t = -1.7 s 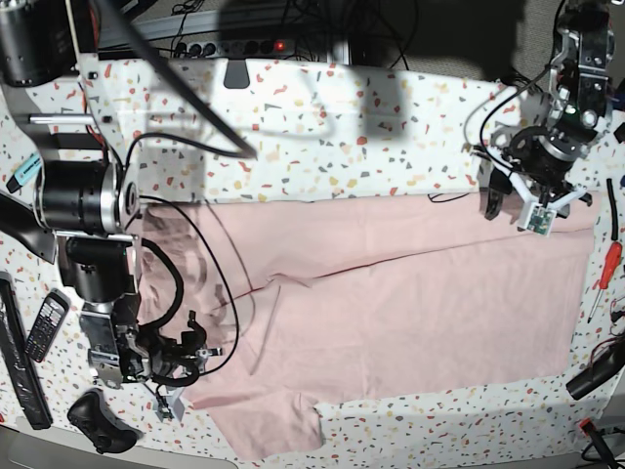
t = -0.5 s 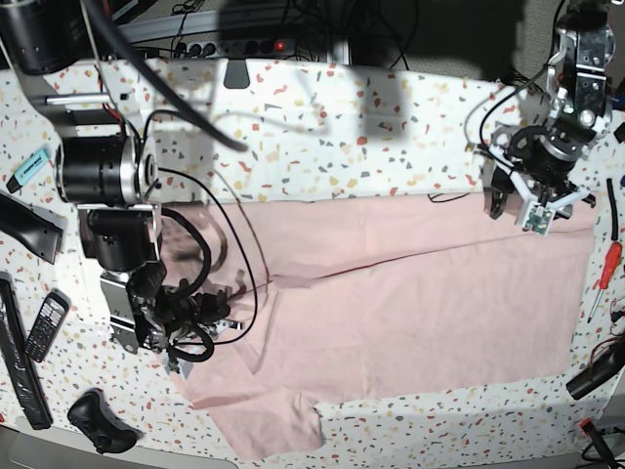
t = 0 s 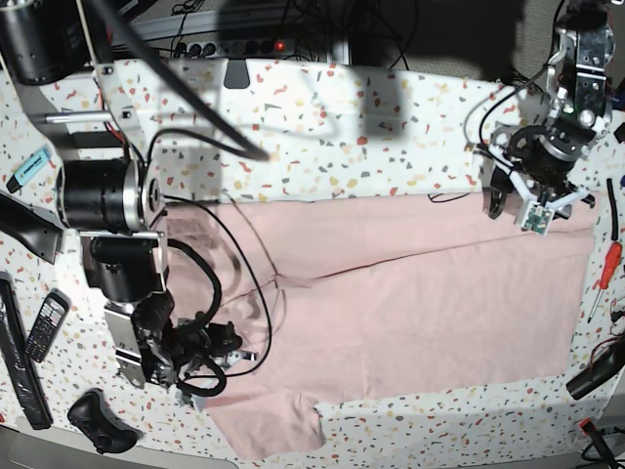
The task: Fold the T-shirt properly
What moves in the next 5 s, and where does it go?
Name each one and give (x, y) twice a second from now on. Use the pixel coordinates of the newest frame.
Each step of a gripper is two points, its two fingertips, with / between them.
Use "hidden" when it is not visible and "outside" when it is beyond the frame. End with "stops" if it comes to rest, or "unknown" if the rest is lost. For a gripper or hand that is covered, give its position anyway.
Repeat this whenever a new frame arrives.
pink T-shirt: (350, 303) (350, 303) (350, 303) (350, 303) (350, 303) (351, 303) (352, 304) (352, 304) (352, 304) (350, 298) (341, 273)
robot's left gripper: (516, 237)/(489, 225) (516, 237)/(489, 225) (516, 237)/(489, 225) (516, 238)/(489, 226) (516, 237)/(489, 225) (524, 254)/(497, 242) (519, 272)/(514, 271) (516, 244)/(516, 244) (531, 243)/(531, 243) (524, 224)/(524, 224) (521, 183)/(521, 183)
robot's right gripper: (237, 353)/(233, 353) (252, 323)/(230, 322) (243, 324)/(236, 324) (250, 367)/(249, 367) (314, 372)/(298, 373) (313, 393)/(295, 396) (219, 349)/(218, 349) (224, 285)/(223, 285) (151, 276)/(151, 276) (153, 244)/(152, 244) (128, 186)/(127, 186)

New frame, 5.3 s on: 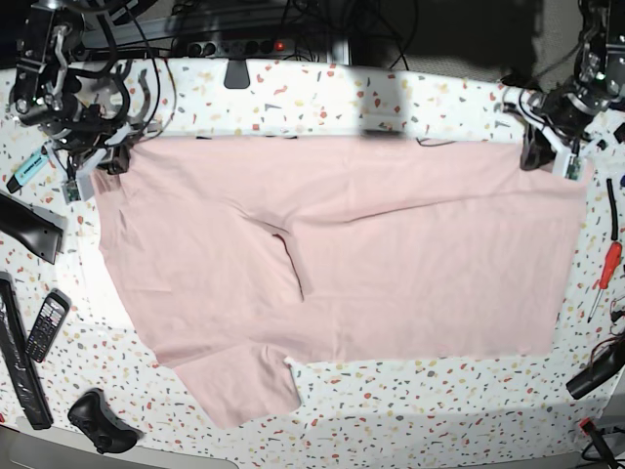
pink T-shirt: (335, 255) (321, 221) (319, 212) (317, 203) stops
robot's left gripper: (510, 156)/(510, 156) (498, 114)/(498, 114) (494, 96)/(494, 96) (546, 137)/(526, 125) (572, 260)/(553, 254) (568, 291)/(552, 293) (544, 307)/(527, 308) (530, 299)/(530, 299) stops
robot's right gripper: (115, 165)/(115, 165) (99, 128)/(98, 128) (94, 119)/(93, 119) (72, 163)/(68, 163) (100, 238)/(84, 241) (133, 248)/(118, 252) (134, 232)/(119, 236) (130, 276)/(114, 280) (136, 334)/(112, 336) (143, 333)/(121, 333) (146, 314)/(140, 314)

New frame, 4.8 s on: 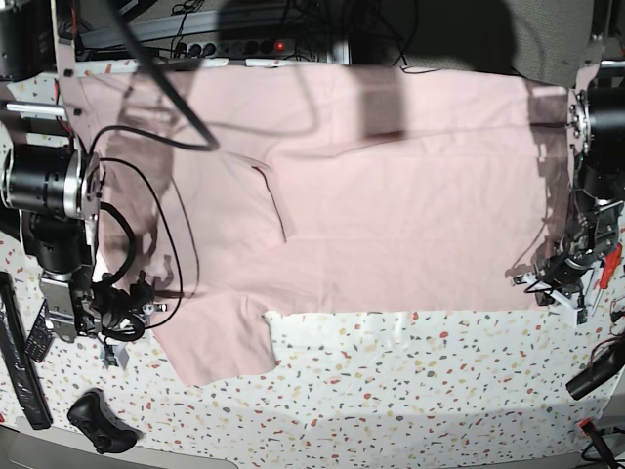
pink T-shirt: (316, 198) (316, 198) (316, 198) (316, 198) (316, 198) (316, 199) (317, 198) (319, 182) (322, 159) (324, 152) (324, 152)
robot's left gripper: (530, 296)/(529, 296) (529, 301)/(528, 301) (521, 307)/(520, 307) (523, 304)/(523, 304) (523, 304)/(523, 304) (523, 303)/(523, 303) (539, 318)/(538, 318) (560, 290)/(560, 290) (592, 251)/(592, 251) (597, 205)/(597, 205) (615, 199)/(592, 197)
robot's right gripper: (151, 314)/(133, 314) (140, 340)/(140, 340) (147, 345)/(138, 346) (146, 337)/(119, 337) (158, 313)/(140, 314) (154, 326)/(154, 327) (148, 333)/(148, 333) (99, 295)/(98, 296) (73, 221)/(72, 221) (76, 179)/(75, 179) (83, 219)/(61, 220)

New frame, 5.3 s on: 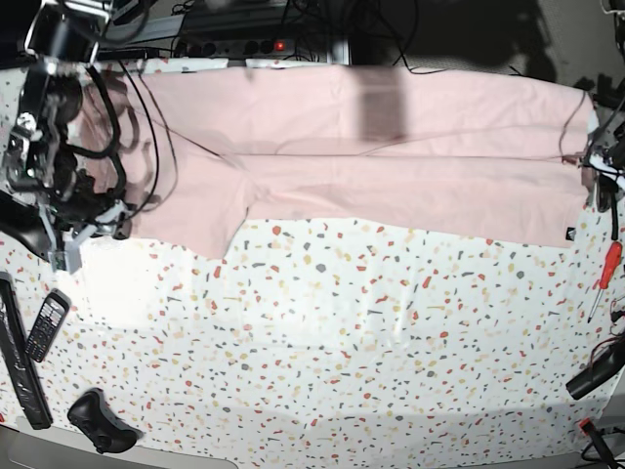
robot's left gripper: (623, 224)/(600, 222) (613, 224)/(589, 223) (613, 225)/(589, 224) (613, 225)/(589, 224) (613, 225)/(589, 224) (613, 225)/(589, 224) (611, 224)/(587, 223) (611, 224)/(587, 223) (610, 220)/(586, 219) stops
robot's right gripper: (125, 249)/(104, 251) (137, 259)/(118, 259) (124, 260)/(123, 260) (114, 270)/(104, 270) (121, 252)/(103, 249) (133, 252)/(114, 254) (129, 243)/(113, 245) (121, 248)/(120, 248) (136, 265)/(136, 265) (191, 203)/(190, 203) (244, 149)/(243, 149)

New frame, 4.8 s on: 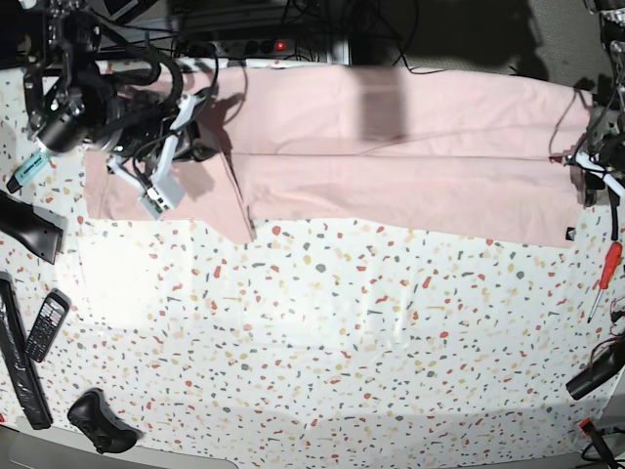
pink T-shirt: (331, 149) (332, 149) (332, 149) (332, 149) (332, 149) (332, 149) (332, 149) (333, 149) (338, 151) (359, 155) (338, 155)
robot's left gripper: (610, 217)/(586, 216) (610, 217)/(586, 216) (610, 217)/(586, 216) (610, 218)/(586, 217) (610, 218)/(586, 217) (610, 218)/(586, 217) (602, 205)/(579, 207) (559, 185)/(542, 185) (557, 195)/(555, 195) (574, 204)/(572, 204) (508, 234)/(506, 233)
robot's right gripper: (216, 167)/(215, 167) (265, 147)/(265, 148) (256, 140)/(255, 141) (240, 118)/(239, 118) (246, 116)/(245, 116) (266, 108)/(257, 120) (233, 151)/(224, 163) (223, 157)/(213, 169) (223, 157)/(213, 169) (226, 165)/(216, 176) (218, 173)/(208, 184)

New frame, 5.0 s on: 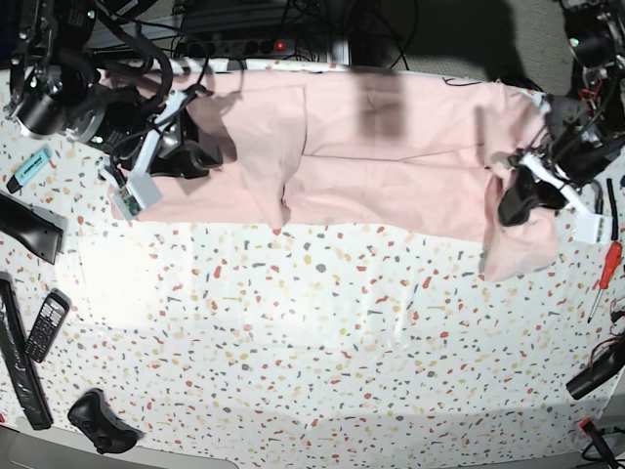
pink T-shirt: (338, 155) (291, 152) (288, 151) (286, 150) (286, 152) stops
robot's left gripper: (508, 234)/(506, 233) (357, 204)/(355, 203) (289, 205)/(260, 185) (440, 232)/(410, 218) (457, 209)/(432, 199) (479, 215)/(454, 204) (433, 239)/(406, 225) (421, 237)/(396, 222) (379, 244)/(354, 227) (314, 246)/(289, 226) (434, 281)/(405, 271)
robot's right gripper: (218, 173)/(208, 184) (219, 174)/(208, 185) (219, 174)/(208, 185) (148, 216)/(136, 224) (97, 195)/(86, 198) (103, 199)/(85, 202) (103, 199)/(85, 202) (103, 198)/(86, 201) (103, 198)/(86, 201) (104, 196)/(86, 200) (96, 196)/(78, 200)

